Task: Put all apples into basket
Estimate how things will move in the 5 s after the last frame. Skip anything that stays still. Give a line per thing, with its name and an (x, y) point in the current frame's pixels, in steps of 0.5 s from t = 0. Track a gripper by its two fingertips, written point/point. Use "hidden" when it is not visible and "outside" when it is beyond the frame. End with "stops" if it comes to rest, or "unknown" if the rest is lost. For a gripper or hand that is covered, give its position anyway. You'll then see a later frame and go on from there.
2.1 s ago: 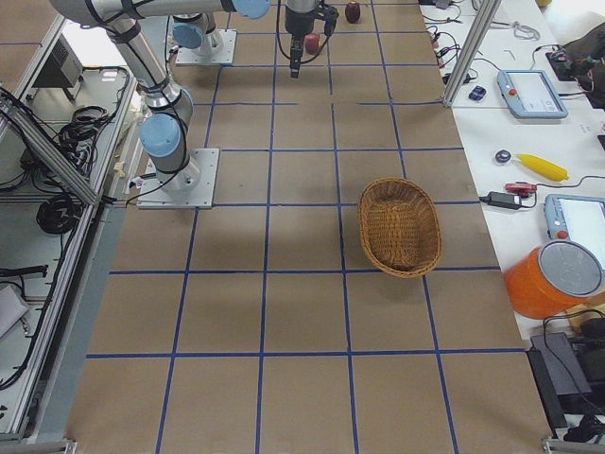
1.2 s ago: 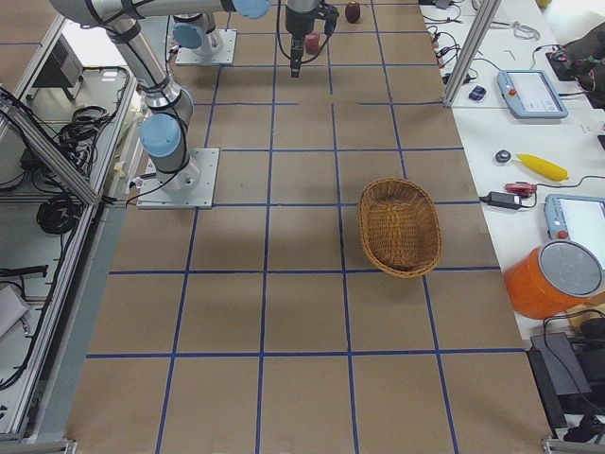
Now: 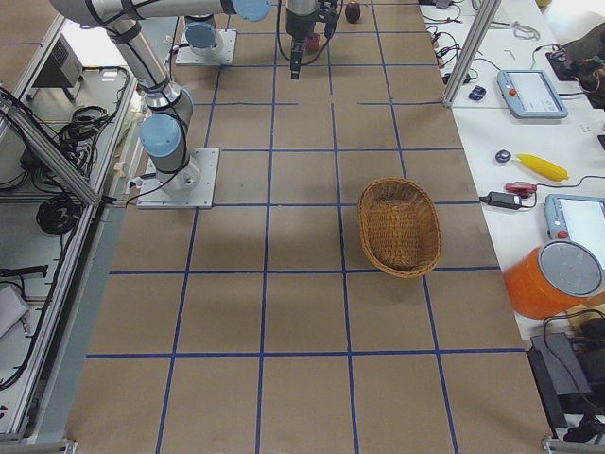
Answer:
red apple: (312, 43) (312, 43) (314, 49) (319, 66) (324, 82) (324, 94) stops
robot's left gripper: (313, 26)/(310, 38) (312, 35)/(309, 48) (313, 38)/(311, 48) (318, 52)/(321, 60) (319, 81)/(326, 88) (322, 87)/(330, 96) (328, 62)/(337, 71) (322, 17)/(324, 32) outside/(311, 6) outside/(303, 4) outside/(300, 6)
robot's right gripper: (298, 60)/(295, 79) (299, 61)/(296, 80) (300, 62)/(296, 81) (303, 62)/(300, 82) (306, 66)/(303, 85) (307, 68)/(304, 87) (315, 76)/(313, 95) (319, 70)/(321, 87) (315, 63)/(320, 79) (316, 69)/(321, 83) (317, 80)/(322, 93)

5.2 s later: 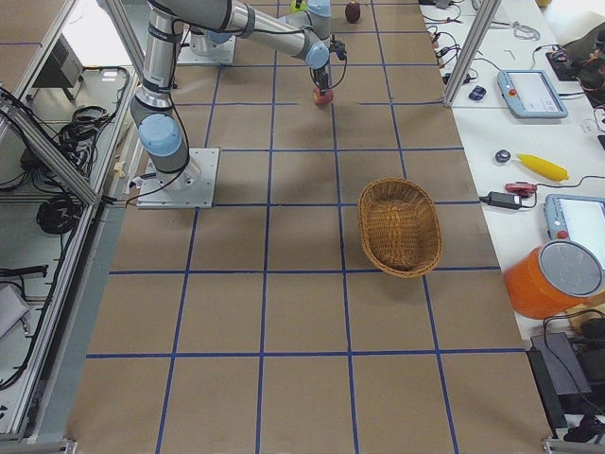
red apple: (323, 95) (324, 94) (324, 94) (342, 102) (364, 135) (384, 177) (393, 202) (401, 228) (407, 239) (411, 240) (416, 241)
green apple: (301, 7) (301, 7) (301, 7) (308, 5) (315, 24) (321, 53) (323, 71) (325, 90) (326, 97) stops
robot's left gripper: outside/(297, 7) (298, 2)/(296, 13) (298, 5)/(297, 13) outside/(304, 7) (316, 15)/(315, 23) (318, 51)/(321, 59) (319, 83)/(323, 89) (318, 88)/(324, 95) (324, 73)/(331, 80) (338, 20)/(344, 32) outside/(351, 4)
robot's right gripper: (317, 83)/(322, 96) (319, 88)/(325, 101) (323, 90)/(327, 101) (338, 91)/(340, 103) (372, 133)/(371, 148) (385, 175)/(385, 193) (395, 210)/(396, 229) (401, 228)/(403, 248) (402, 236)/(405, 254) (401, 236)/(404, 255) (394, 209)/(398, 232)

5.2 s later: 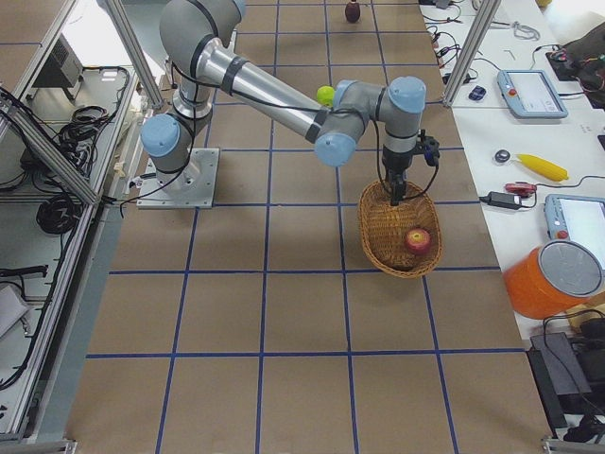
green apple: (326, 97) (326, 97) (326, 97) (326, 97) (326, 97) (326, 97) (340, 115) (357, 137) (374, 159) (379, 187) (384, 215)
robot's left gripper: outside outside/(353, 2) outside/(354, 8) (355, 4)/(353, 14) (352, 6)/(351, 15) (353, 8)/(351, 15) (345, 24)/(347, 32) (342, 51)/(348, 60) (334, 82)/(340, 92) (324, 92)/(330, 103) (326, 74)/(333, 86)
robot's right gripper: (389, 181)/(394, 203) (367, 104)/(371, 123) (342, 78)/(346, 95) (332, 79)/(336, 97) (329, 85)/(332, 103) (326, 89)/(329, 106) (329, 89)/(332, 102) (353, 109)/(352, 123) (377, 154)/(378, 170) (387, 197)/(390, 215) (389, 214)/(392, 231)

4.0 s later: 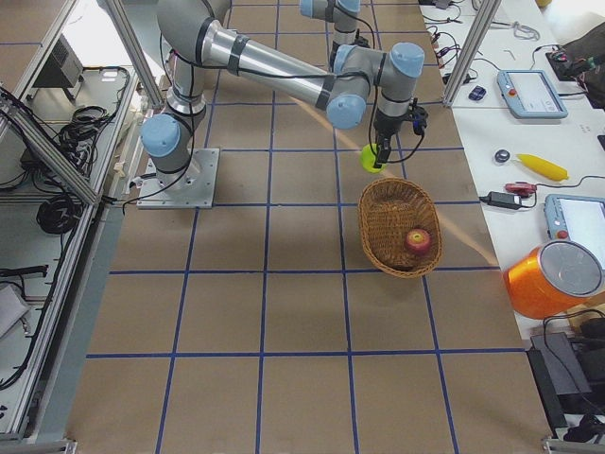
green apple: (373, 158) (379, 186) (384, 214) (389, 242) (389, 250) stops
dark purple-red apple: hidden hidden hidden (327, 98) hidden (327, 98) (327, 98) (327, 98) (329, 97) (332, 96) (346, 105)
robot's left gripper: (334, 81)/(340, 91) (324, 92)/(330, 103) (326, 75)/(333, 87) (310, 27)/(316, 41) outside/(305, 7) outside outside outside stops
robot's right gripper: (377, 153)/(377, 169) (387, 197)/(390, 214) (389, 213)/(392, 231) (389, 215)/(394, 237) (378, 155)/(384, 178) (360, 93)/(361, 111) (343, 80)/(342, 96) (335, 82)/(333, 97) (330, 89)/(328, 104) (333, 91)/(333, 104) (344, 87)/(342, 100)

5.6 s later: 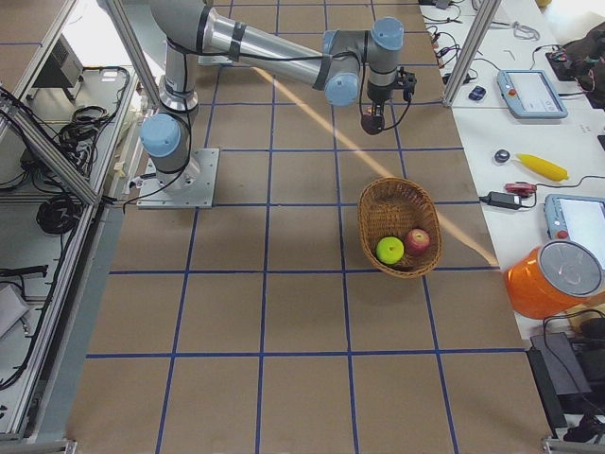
dark purple-red apple: (372, 122) (387, 166) (396, 203) (401, 229) (402, 232) (404, 236) stops
robot's right gripper: (376, 114)/(375, 131) (393, 152)/(397, 170) (393, 199)/(400, 219) (402, 222)/(410, 243) (402, 225)/(409, 246) (402, 227)/(410, 247) (401, 228)/(409, 249) (400, 224)/(410, 250) (394, 211)/(403, 238) (376, 164)/(381, 192) (350, 118)/(350, 142)

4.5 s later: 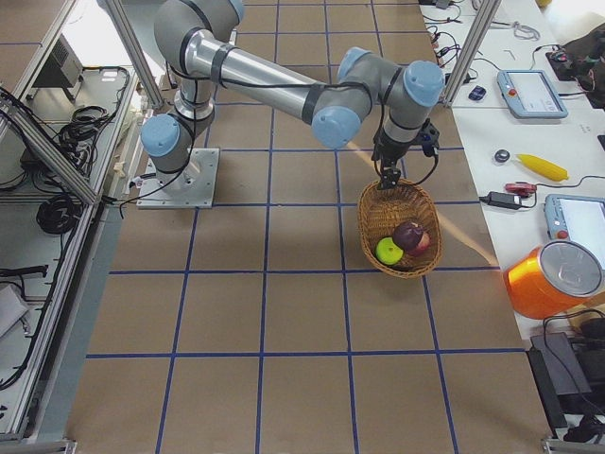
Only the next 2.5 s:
dark purple-red apple: (407, 235) (407, 235) (407, 235) (407, 234) (404, 233) (391, 226)
robot's right gripper: (375, 160)/(380, 188) (347, 115)/(347, 139) (319, 81)/(316, 101) (311, 67)/(307, 87) stops

